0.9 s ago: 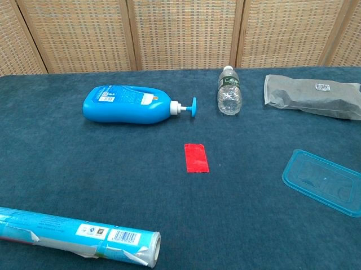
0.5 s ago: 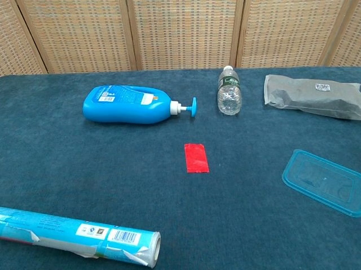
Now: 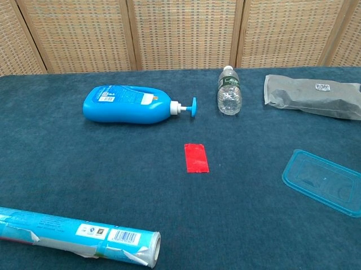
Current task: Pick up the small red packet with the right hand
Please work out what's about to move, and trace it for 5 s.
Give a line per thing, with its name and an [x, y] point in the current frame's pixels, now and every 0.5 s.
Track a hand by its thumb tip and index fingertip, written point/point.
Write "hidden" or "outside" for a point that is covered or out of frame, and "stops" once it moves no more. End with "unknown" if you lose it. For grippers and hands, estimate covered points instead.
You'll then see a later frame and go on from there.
right robot hand: outside outside [293, 175]/[271, 100] [264, 177]/[248, 108] [227, 177]/[216, 113] [199, 176]/[192, 117] [190, 176]/[185, 120] [193, 177]/[187, 122] [198, 172]/[192, 119] [200, 152]/[196, 108] [203, 162]/[197, 114]

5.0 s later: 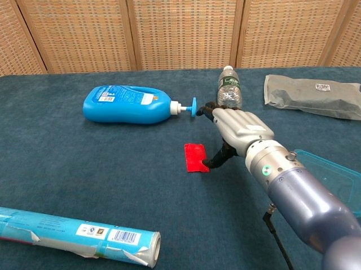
small red packet: [196, 158] [196, 158] [196, 156] [196, 155] [196, 155] [196, 154] [195, 153] [195, 152] [192, 151] [190, 143] [194, 129]
right robot hand: [203, 162]/[197, 114] [199, 179]/[193, 131] [200, 170]/[196, 126] [202, 167]/[204, 153] [202, 167]/[205, 157] [202, 166]/[205, 160] [201, 162]/[204, 157] [199, 157]/[202, 152] [194, 151]/[197, 147] [192, 137]/[194, 133] [196, 117]/[198, 113]

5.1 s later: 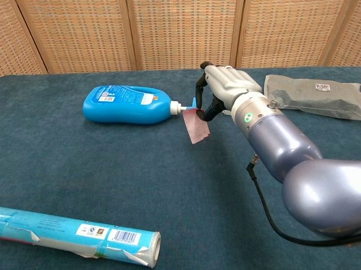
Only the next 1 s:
small red packet: [196, 125] [218, 111] [248, 110]
right robot hand: [197, 112]/[199, 108] [221, 97]/[223, 92] [254, 93]/[259, 87]

